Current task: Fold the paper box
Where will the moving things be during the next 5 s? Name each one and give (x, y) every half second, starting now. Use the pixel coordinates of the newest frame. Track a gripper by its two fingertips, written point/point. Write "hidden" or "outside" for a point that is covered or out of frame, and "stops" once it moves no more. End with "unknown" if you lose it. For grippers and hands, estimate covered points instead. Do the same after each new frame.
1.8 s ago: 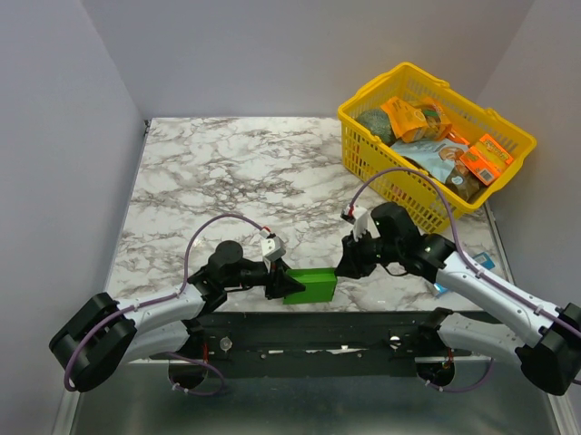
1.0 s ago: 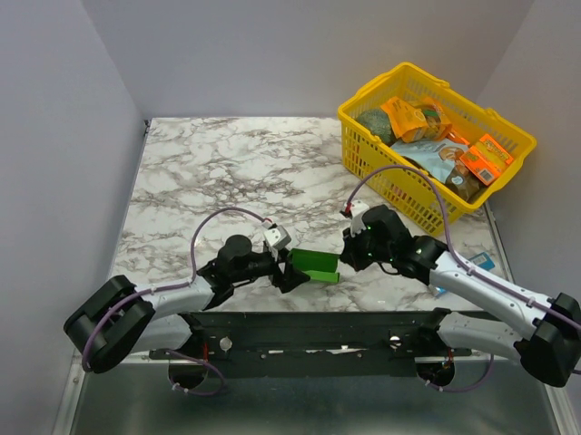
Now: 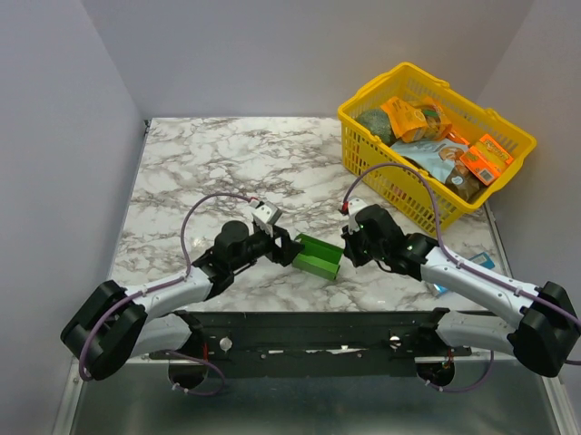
green paper box: (318, 257) (314, 262) (310, 266) (309, 267) (308, 268) (308, 269) (313, 277) (316, 282) (314, 281) (314, 252) (314, 215)
robot's left gripper: (287, 230)/(304, 244) (280, 241)/(297, 258) (290, 254)/(299, 271) (290, 254)/(300, 271) (296, 259)/(307, 277) (302, 267)/(304, 271) (310, 278)/(311, 284) (310, 278)/(311, 285) (310, 278)/(311, 284) (294, 221)/(307, 242) (267, 175)/(284, 189)
robot's right gripper: (345, 252)/(345, 252) (340, 256)/(340, 256) (337, 257)/(337, 257) (336, 258)/(336, 258) (334, 258)/(334, 258) (330, 257)/(334, 254) (325, 262)/(336, 242) (324, 290)/(328, 266) (317, 285)/(321, 266) (317, 261)/(319, 255) (313, 218)/(316, 212)

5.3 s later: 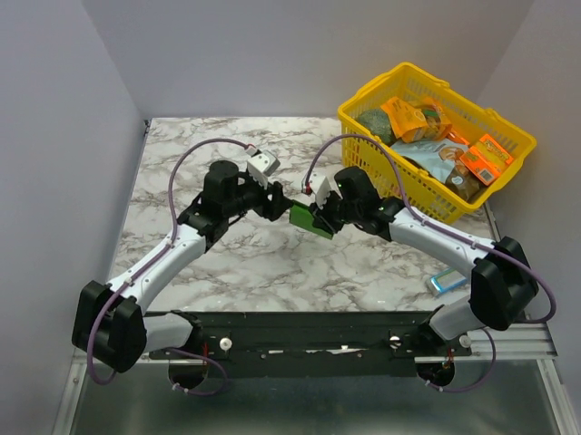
robot's left gripper: (277, 188)/(292, 200) (284, 200)/(292, 207) (287, 205)/(290, 208) (291, 208)/(291, 208) (292, 209)/(292, 209) (294, 210)/(294, 211) (290, 209)/(296, 214) (289, 204)/(293, 207) stops

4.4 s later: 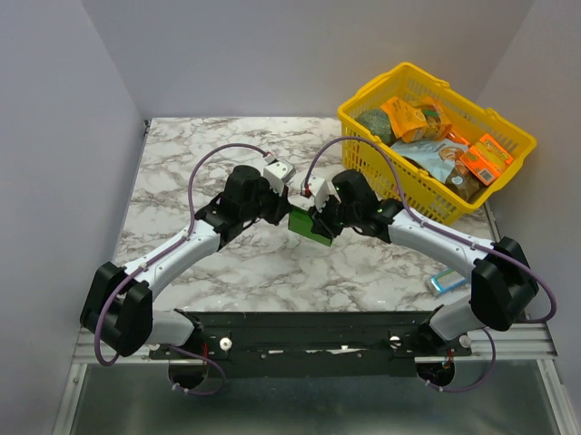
green paper box: (311, 225) (311, 225) (311, 225) (313, 232) (314, 235) (316, 236) (319, 240) (318, 242) (319, 243) (331, 248) (331, 248)
robot's left gripper: (290, 205)/(292, 206) (292, 206)/(292, 206) (293, 206)/(293, 206) (293, 215)/(293, 215) (293, 215)/(293, 215) (295, 217)/(295, 217) (297, 220)/(297, 220) (297, 224)/(297, 224) (299, 225)/(299, 225) (312, 232)/(312, 232) (312, 232)/(312, 232)
robot's right gripper: (312, 230)/(315, 224) (312, 230)/(315, 225) (313, 229)/(316, 224) (314, 236)/(317, 230) (314, 237)/(317, 231) (315, 239)/(318, 234) (316, 241)/(319, 236) (317, 244)/(320, 239) (317, 244)/(320, 239) (315, 236)/(329, 222) (344, 236)/(361, 228)

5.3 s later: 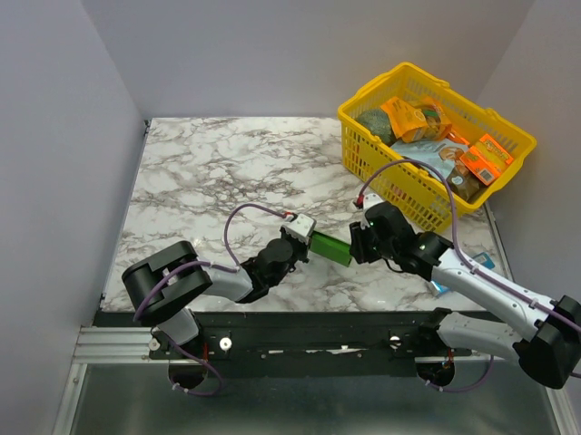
green paper box: (330, 248) (331, 248) (331, 248) (332, 248) (332, 249) (333, 250) (335, 250) (338, 250) (342, 251) stops

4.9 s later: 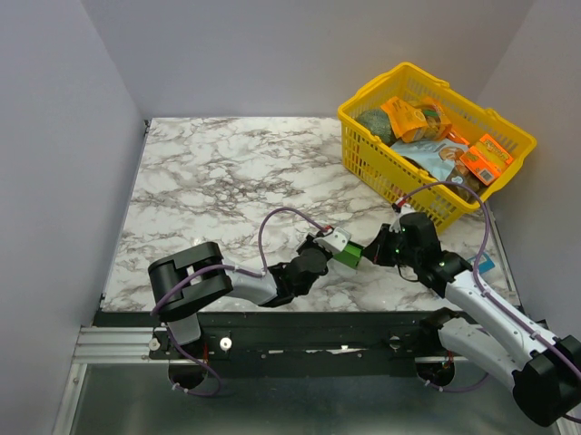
robot's left gripper: (321, 235)/(321, 235) (320, 235)/(320, 235) (320, 235)/(320, 235) (320, 235)/(320, 235) (320, 235)/(320, 235) (320, 236)/(320, 236) (320, 235)/(320, 235) (319, 235)/(319, 235) (310, 231)/(323, 239) (302, 232)/(324, 248) (302, 239)/(326, 259)
robot's right gripper: (362, 252)/(362, 252) (361, 253)/(361, 253) (353, 252)/(373, 254) (353, 239)/(366, 247) (360, 236)/(371, 249) stops

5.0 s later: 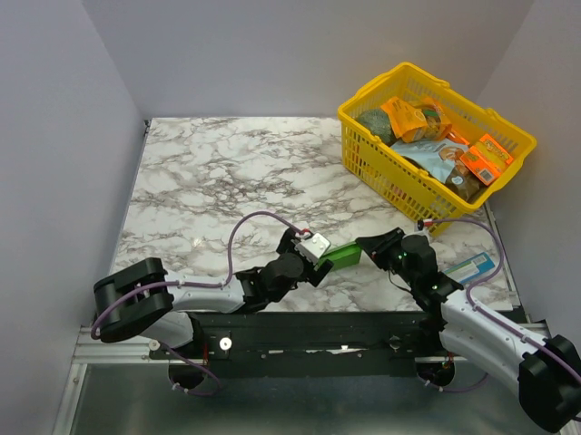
robot's left gripper: (302, 240)/(326, 260) (303, 247)/(326, 268) (300, 230)/(326, 240) (298, 236)/(320, 238) (306, 242)/(323, 241) (297, 245)/(319, 245) (297, 259)/(314, 248) (307, 262)/(320, 246) (314, 260)/(321, 248) (319, 256)/(321, 252) (323, 254)/(325, 251)

